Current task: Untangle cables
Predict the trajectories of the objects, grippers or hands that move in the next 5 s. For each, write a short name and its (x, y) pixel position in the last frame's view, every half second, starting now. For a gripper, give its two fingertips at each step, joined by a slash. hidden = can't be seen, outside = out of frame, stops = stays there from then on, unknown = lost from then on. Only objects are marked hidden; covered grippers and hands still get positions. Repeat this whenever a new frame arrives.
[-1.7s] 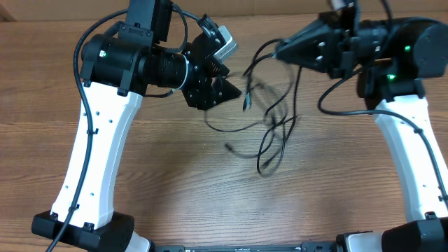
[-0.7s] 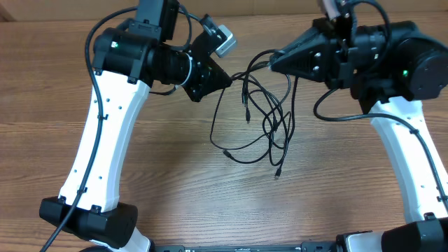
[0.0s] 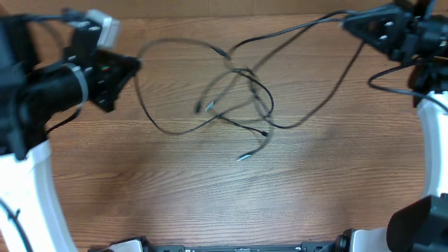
black cable with silver plugs: (283, 77) (362, 71) (407, 95) (346, 146) (328, 159) stops
black USB cable: (252, 91) (313, 91) (345, 112) (297, 134) (283, 139) stops
thin black cable: (188, 94) (209, 92) (230, 94) (198, 103) (184, 102) (181, 100) (197, 109) (220, 123) (221, 137) (220, 140) (219, 140)
robot's left gripper: (139, 64)/(139, 64) (122, 66)/(122, 66) (122, 65)/(122, 65) (112, 52)/(112, 52) (82, 32)/(83, 32) (90, 29)/(90, 29) (124, 48)/(124, 48) (172, 63)/(174, 63) (187, 89)/(220, 98) (236, 131)/(262, 150) (274, 147)/(289, 178)
robot's right gripper: (348, 18)/(348, 18) (432, 10)/(432, 10) outside (444, 14)/(442, 10) (341, 28)/(333, 33) (278, 79)/(297, 80) (275, 97)/(306, 81) (286, 88)/(323, 77) (309, 77)/(356, 68) (312, 78)/(359, 69) (290, 101)/(328, 80)

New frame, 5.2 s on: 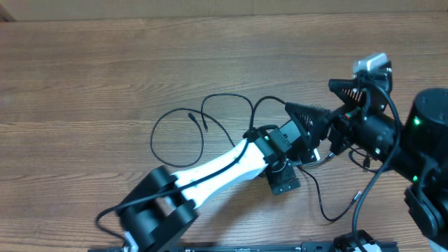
black cable with silver plugs: (327, 161) (327, 161) (279, 137) (237, 133) (220, 153) (231, 150) (231, 150) (231, 150) (231, 150) (245, 120) (261, 70)
black USB cable: (283, 139) (283, 138) (249, 109) (206, 112) (206, 169) (221, 185) (221, 185) (221, 185) (221, 185) (223, 172) (240, 148)
thin black cable: (218, 140) (218, 140) (199, 125) (188, 136) (188, 148) (189, 150) (189, 150) (189, 150) (189, 150) (190, 141) (194, 131)
robot's left gripper: (277, 152)/(289, 184) (275, 172)/(275, 172) (246, 127)/(246, 127) (210, 103)/(211, 104) (183, 77)/(185, 78) (175, 73)/(177, 75) (175, 76)/(178, 77) (184, 82)/(187, 83) (187, 83)/(190, 84) (187, 84)/(190, 85) (187, 79)/(191, 80)
robot's right gripper: (290, 107)/(327, 84) (295, 119)/(334, 92) (315, 100)/(363, 85) (281, 79)/(320, 68) (255, 90)/(284, 77) (255, 108)/(283, 95) (212, 125)/(238, 122) (214, 112)/(239, 124) (221, 122)/(222, 122) (237, 71)/(237, 71) (278, 8)/(278, 8)

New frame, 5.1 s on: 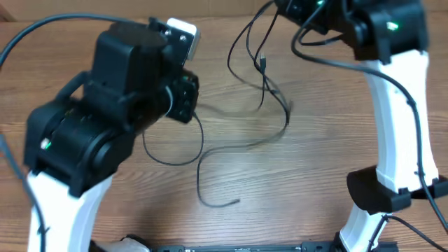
black cable with silver plugs: (265, 59) (269, 65) (274, 70) (302, 58) (298, 52) (300, 52) (305, 52) (313, 52) (316, 67) (298, 112) (298, 112)
black USB cable: (244, 143) (246, 148) (249, 153) (254, 148) (255, 141) (253, 141) (248, 141) (237, 139) (213, 137) (189, 136) (188, 135)
thin black cable: (195, 130) (199, 127) (203, 125) (206, 126) (206, 125) (205, 126) (206, 127) (207, 128) (204, 128) (196, 128) (196, 128)
robot's left gripper: (187, 75)/(190, 76) (211, 39)/(231, 47) (237, 60)/(256, 74) (239, 93)/(255, 104) (256, 85)/(272, 98) (253, 79)/(268, 96) (261, 74)/(274, 89) (265, 83)/(265, 83) (172, 71)/(172, 71) (159, 61)/(161, 62) (189, 72)/(209, 82)
robot's right gripper: (279, 2)/(279, 2) (293, 27)/(293, 27) outside outside outside outside outside outside outside outside/(409, 10) (327, 34)/(358, 46)

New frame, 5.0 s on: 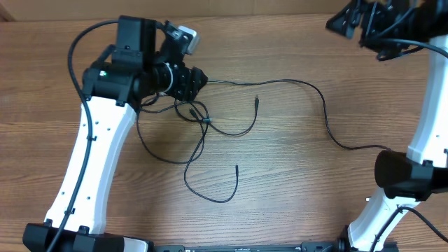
black cable with silver plugs: (298, 112) (298, 112) (298, 112) (296, 111) (288, 53) (352, 56) (421, 63) (439, 57) (441, 57) hidden (441, 57)
robot's left gripper: (187, 71)/(207, 80) (203, 77)/(225, 89) (202, 76)/(225, 89) (202, 76)/(225, 89) (202, 76)/(225, 89) (201, 80)/(223, 93) (201, 83)/(223, 94) (203, 85)/(232, 99) (194, 67)/(224, 82) (155, 90)/(192, 106) (149, 112)/(175, 122)
robot's right gripper: (329, 31)/(359, 43) (326, 79)/(358, 80) (312, 109)/(326, 107) (313, 110)/(313, 110) (333, 14)/(333, 14) outside outside outside outside (365, 16)/(409, 9) (265, 81)/(307, 55)

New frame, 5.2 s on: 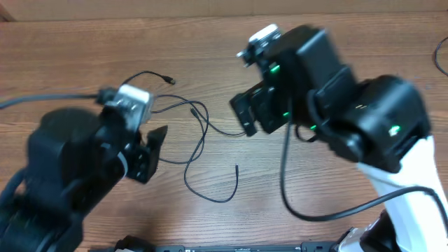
black USB cable: (183, 132) (183, 132) (183, 132) (183, 132) (183, 132) (189, 125) (198, 112) (208, 100) (200, 78) (204, 82) (213, 86)
thin black cable: (196, 128) (196, 128) (196, 128) (196, 128) (196, 128) (196, 129) (197, 132) (198, 135) (204, 140) stops
robot's left gripper: (138, 120)/(164, 130) (143, 151)/(166, 157) (167, 143)/(192, 146) (191, 128)/(217, 132) (201, 133)/(221, 137) (193, 146)/(209, 149) (202, 127)/(202, 127) (185, 59)/(185, 59) (160, 32)/(160, 32) (210, 20)/(210, 20) (194, 32)/(194, 32)
robot's right gripper: (235, 106)/(277, 78) (228, 126)/(273, 106) (251, 113)/(303, 99) (264, 84)/(318, 78) (266, 84)/(320, 77) (272, 85)/(327, 77) (317, 40)/(374, 47) (252, 44)/(290, 35) (231, 46)/(263, 38) (221, 52)/(221, 21) (219, 40)/(226, 6)

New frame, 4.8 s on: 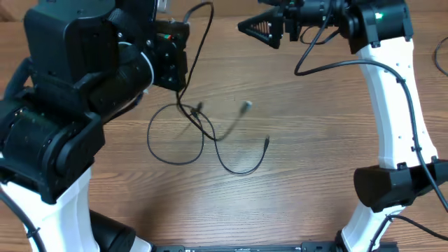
black USB cable: (206, 84) (234, 78) (316, 55) (432, 110) (428, 129) stops
thin black cable: (204, 140) (204, 140) (204, 140) (204, 140) (204, 140) (204, 140) (204, 140) (204, 140) (204, 140) (202, 133) (196, 116)
robot's left gripper: (187, 30)/(187, 30) (227, 24)/(227, 24) (174, 18)/(203, 22) (176, 27)/(203, 30) (177, 54)/(201, 65) (202, 76)/(216, 84) (236, 144)/(244, 154) (242, 164)/(251, 183) (243, 167)/(249, 179) (248, 150)/(248, 150) (239, 2)/(239, 2)
robot's right gripper: (241, 28)/outside (216, 21)/(217, 18) outside outside outside outside outside outside outside outside outside

